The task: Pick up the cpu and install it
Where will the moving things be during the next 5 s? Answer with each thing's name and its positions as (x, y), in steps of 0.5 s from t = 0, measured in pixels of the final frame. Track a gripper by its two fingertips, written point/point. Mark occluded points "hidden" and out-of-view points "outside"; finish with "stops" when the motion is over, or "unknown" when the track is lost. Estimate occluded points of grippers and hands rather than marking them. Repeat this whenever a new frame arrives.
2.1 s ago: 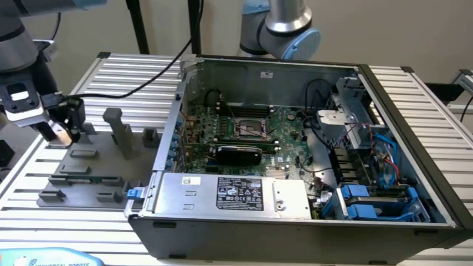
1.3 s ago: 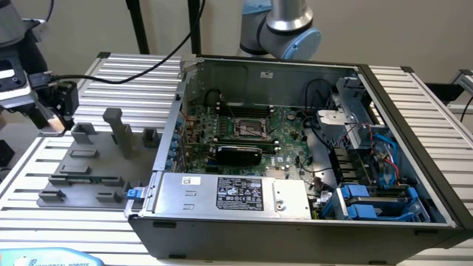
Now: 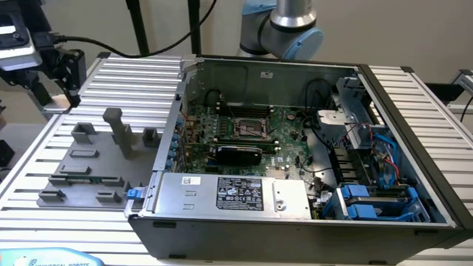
silver square CPU: (57, 103) (65, 95) (75, 88) (86, 84) (98, 82) (114, 81) (129, 82) (144, 82) (158, 82) (172, 82) (187, 82)
gripper: (77, 106)/(51, 105) (86, 97)/(59, 96) (96, 90)/(68, 89) (108, 86)/(80, 85) (122, 85)/(94, 84) (136, 85)/(108, 83) (150, 85)/(122, 84) (163, 85)/(136, 84) (177, 85)/(150, 84) (190, 85)/(164, 84) (204, 85)/(177, 84)

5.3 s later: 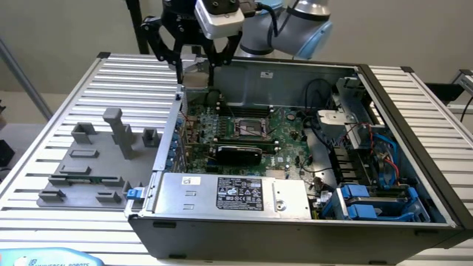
silver square CPU: (195, 82) (209, 82) (221, 83) (231, 83) (239, 83) (245, 82) (250, 81) (254, 80) (257, 80) stops
gripper: (212, 85)/(186, 84) (224, 86)/(199, 85) (237, 87)/(212, 86) (246, 87)/(222, 86) (252, 87)/(229, 85) (256, 85)/(234, 84) (260, 84)/(239, 83) (264, 83)/(244, 82) (267, 84)/(247, 83) stops

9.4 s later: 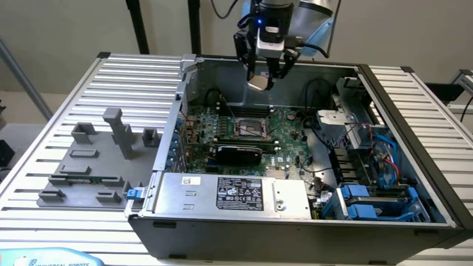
gripper: (268, 90)/(251, 82) (268, 91)/(252, 82) (268, 91)/(253, 82) (267, 92)/(254, 82) (267, 93)/(254, 82) (266, 93)/(255, 83) (266, 94)/(256, 83) (265, 95)/(257, 83) (264, 96)/(258, 84) stops

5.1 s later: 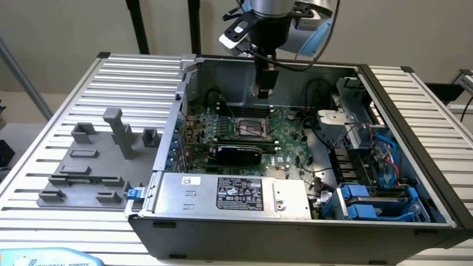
silver square CPU: (259, 90) (259, 92) (258, 95) (257, 98) (256, 100) (255, 103) (254, 106) (254, 109) (253, 112) (252, 116) (252, 119)
gripper: (262, 99)/(259, 87) (261, 101)/(259, 89) (260, 103)/(258, 91) (257, 106)/(256, 94) (256, 110)/(254, 97) (255, 113)/(254, 100) (254, 115)/(253, 103) (254, 118)/(253, 106) (253, 121)/(252, 108) (253, 124)/(252, 111) (252, 126)/(251, 114)

